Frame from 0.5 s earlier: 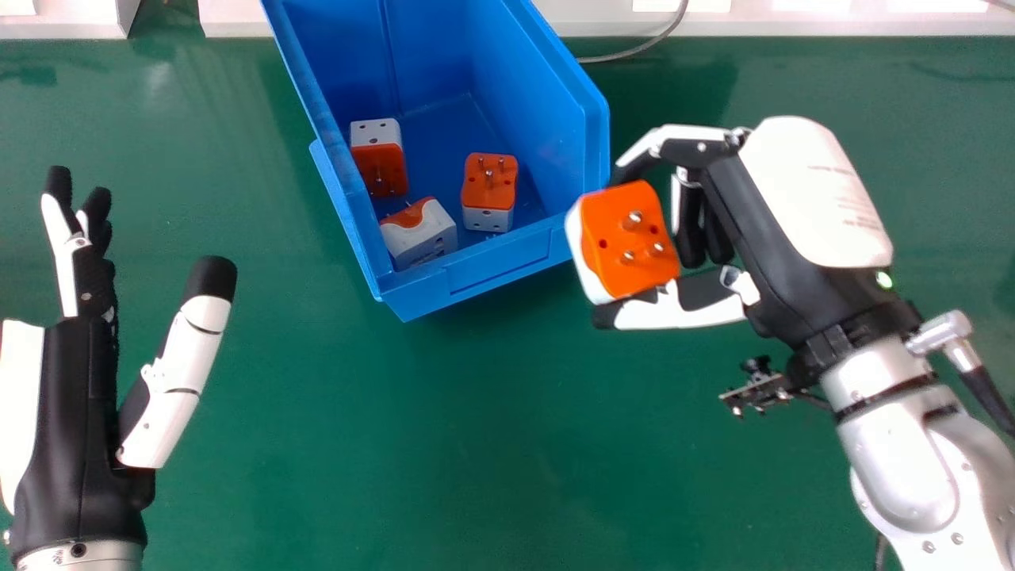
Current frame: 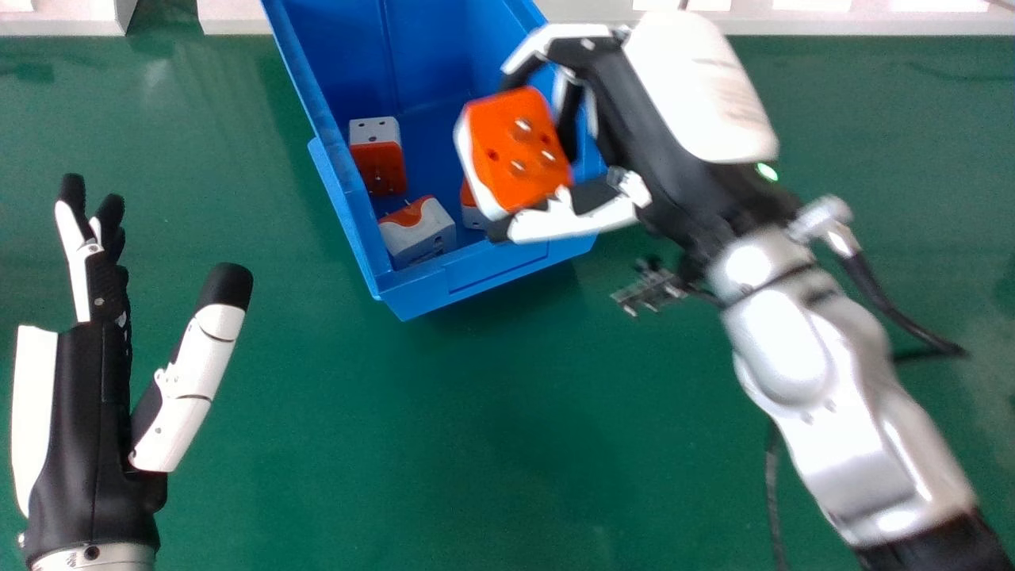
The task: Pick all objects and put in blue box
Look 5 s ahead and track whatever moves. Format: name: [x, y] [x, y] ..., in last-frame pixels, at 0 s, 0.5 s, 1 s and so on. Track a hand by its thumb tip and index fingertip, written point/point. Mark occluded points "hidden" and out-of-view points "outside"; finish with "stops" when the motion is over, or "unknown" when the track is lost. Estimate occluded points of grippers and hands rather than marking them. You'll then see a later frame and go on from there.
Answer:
orange and white plug adapter: [512, 152] [488, 135] [464, 117] [439, 100] [423, 132] [424, 120] stops
left robot hand: [232, 273]/[73, 182] [235, 278]/[75, 188] [238, 283]/[77, 193] [241, 289]/[79, 198] [243, 282]/[82, 192] [245, 275]/[81, 184] [246, 263]/[85, 171] [252, 259]/[99, 164] [263, 266]/[115, 169] [264, 283]/[119, 184] [245, 289]/[104, 194]
right robot hand: [496, 232]/[507, 82] [476, 209]/[485, 70] [455, 186]/[463, 57] [435, 163]/[441, 44] [391, 125]/[430, 11] [385, 100]/[431, 0] [418, 88]/[487, 0] [551, 162]/[630, 24] [756, 227]/[813, 121] [843, 236]/[880, 170] [834, 224]/[859, 169]

